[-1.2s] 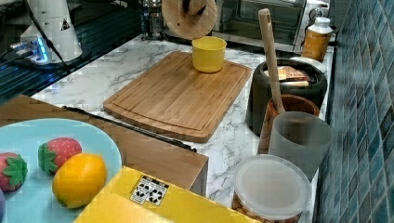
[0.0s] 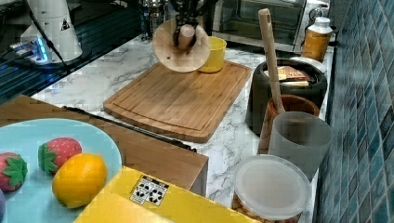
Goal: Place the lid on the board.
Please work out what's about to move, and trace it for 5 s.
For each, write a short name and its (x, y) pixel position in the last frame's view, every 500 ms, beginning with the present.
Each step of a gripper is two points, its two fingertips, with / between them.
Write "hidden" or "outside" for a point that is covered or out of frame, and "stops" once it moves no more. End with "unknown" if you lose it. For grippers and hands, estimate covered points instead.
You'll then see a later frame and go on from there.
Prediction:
round wooden lid: (182, 46) (173, 55) (165, 65) (160, 72) (156, 78) (160, 85) (165, 93) (169, 101) stops
black robot gripper: (177, 45)/(191, 46) (168, 55)/(183, 56) (159, 64)/(174, 66) (153, 72)/(168, 74) (148, 78)/(164, 81) (152, 77)/(175, 81) (155, 76)/(185, 81) (159, 75)/(196, 81) stops

